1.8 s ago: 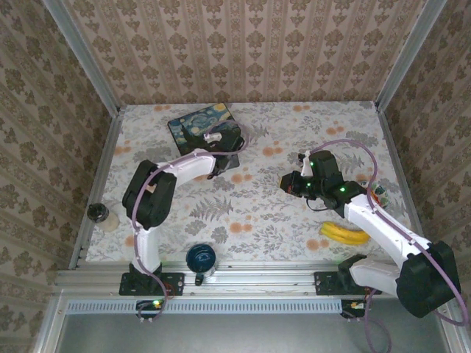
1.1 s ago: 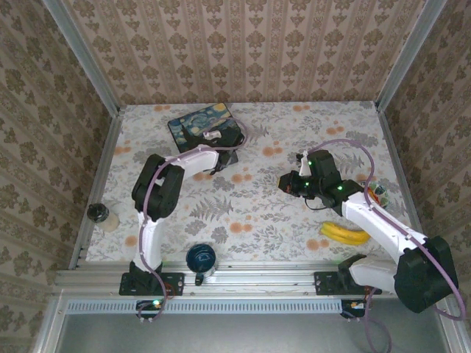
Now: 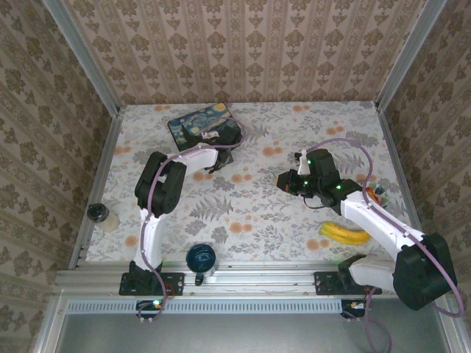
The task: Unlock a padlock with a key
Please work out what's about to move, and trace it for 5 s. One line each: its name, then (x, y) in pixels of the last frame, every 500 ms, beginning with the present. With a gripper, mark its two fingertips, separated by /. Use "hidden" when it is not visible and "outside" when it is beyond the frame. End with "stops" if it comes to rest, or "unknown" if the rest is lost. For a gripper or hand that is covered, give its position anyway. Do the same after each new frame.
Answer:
Starry Night tin box: (205, 134) (205, 134) (205, 134) (213, 142) (226, 156) (231, 161) stops
small silver key: (275, 179) (275, 179) (275, 179) (278, 186) (281, 198) (281, 202) (279, 202) (276, 202) (266, 207) (262, 208) (261, 208)
robot's left gripper: (209, 159)/(223, 154) (211, 160)/(221, 157) (215, 159)/(221, 157) (222, 166)/(228, 164) (239, 188)/(245, 187) (244, 194)/(250, 193) (244, 194)/(251, 192) (247, 192)/(253, 190) (252, 190)/(258, 188) stops
robot's right gripper: (276, 181)/(276, 181) (276, 182)/(276, 182) (275, 181)/(276, 181) (277, 185)/(278, 186) (282, 203)/(282, 203) (281, 207)/(282, 207) (280, 207)/(280, 207) (277, 207)/(277, 207) (265, 212)/(265, 212) stops

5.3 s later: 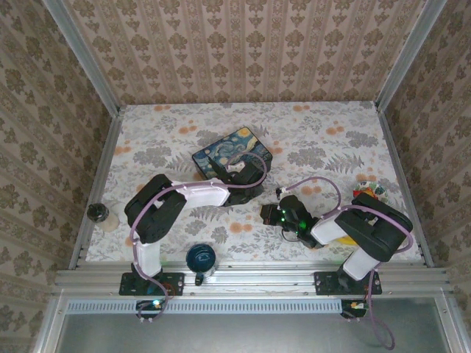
small silver key: (260, 208) (258, 207) (257, 205) (256, 202) (258, 201) (260, 200) stops
robot's right gripper: (261, 209)/(261, 209) (259, 207)/(260, 207) (258, 206)/(258, 206) (256, 203)/(256, 203) (259, 203)/(259, 203) (262, 203)/(262, 203) stops

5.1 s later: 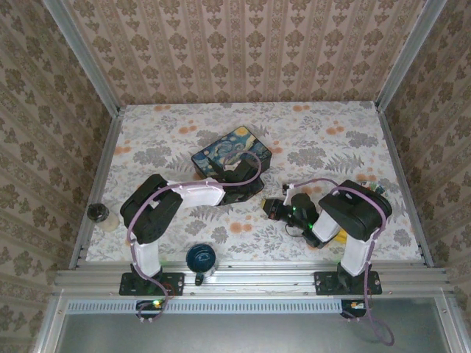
robot's right gripper: (263, 202)/(263, 202) (263, 202)/(263, 202) (262, 201)/(262, 201) (262, 201)/(262, 201) (262, 200)/(263, 200) (264, 199)/(264, 199) (263, 197)/(263, 197) (263, 196)/(263, 196) (262, 195)/(263, 195) (260, 192)/(261, 192) (260, 191)/(260, 191)

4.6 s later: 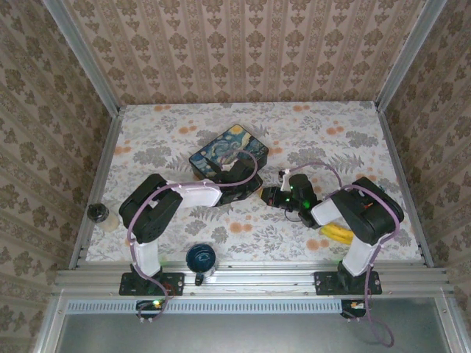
robot's right gripper: (260, 191)/(260, 192) (260, 191)/(260, 191) (261, 190)/(261, 190) (260, 195)/(260, 195) (257, 196)/(263, 197) (269, 190)/(276, 191) (267, 201)/(272, 202) (262, 195)/(265, 196) (262, 196)/(264, 197) (260, 196)/(261, 196) (259, 193)/(260, 194)

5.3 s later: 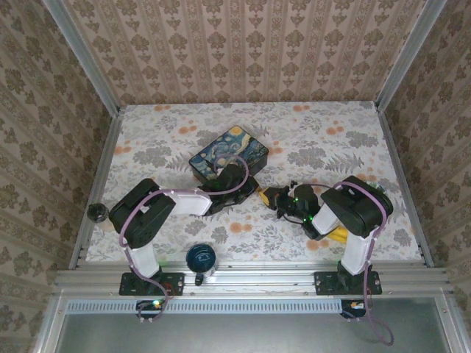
robot's right gripper: (260, 192)/(260, 192) (258, 188)/(258, 192) (262, 186)/(266, 193) (272, 196)/(279, 196) (258, 199)/(263, 196) (258, 204)/(263, 201) (257, 203)/(264, 199) (259, 202)/(263, 199) (258, 197)/(258, 197) (259, 195)/(259, 195) (261, 192)/(261, 192)

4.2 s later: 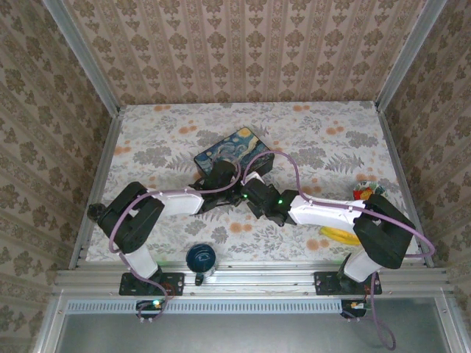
robot's left gripper: (258, 188)/(258, 188) (259, 186)/(260, 185) (260, 185)/(260, 184) (260, 184)/(260, 184) (257, 192)/(262, 186) (237, 187)/(254, 175) (218, 161)/(245, 165) (213, 166)/(239, 175) (207, 166)/(233, 174) (202, 166)/(228, 173) (200, 167)/(226, 173)
robot's right gripper: (258, 196)/(258, 196) (261, 193)/(261, 193) (261, 191)/(262, 191) (261, 191)/(262, 191) (261, 187)/(261, 187) (262, 185)/(263, 185) (262, 183)/(262, 184) (266, 183)/(269, 184) (267, 187)/(274, 189) (247, 184)/(260, 183) (248, 183)/(260, 182)

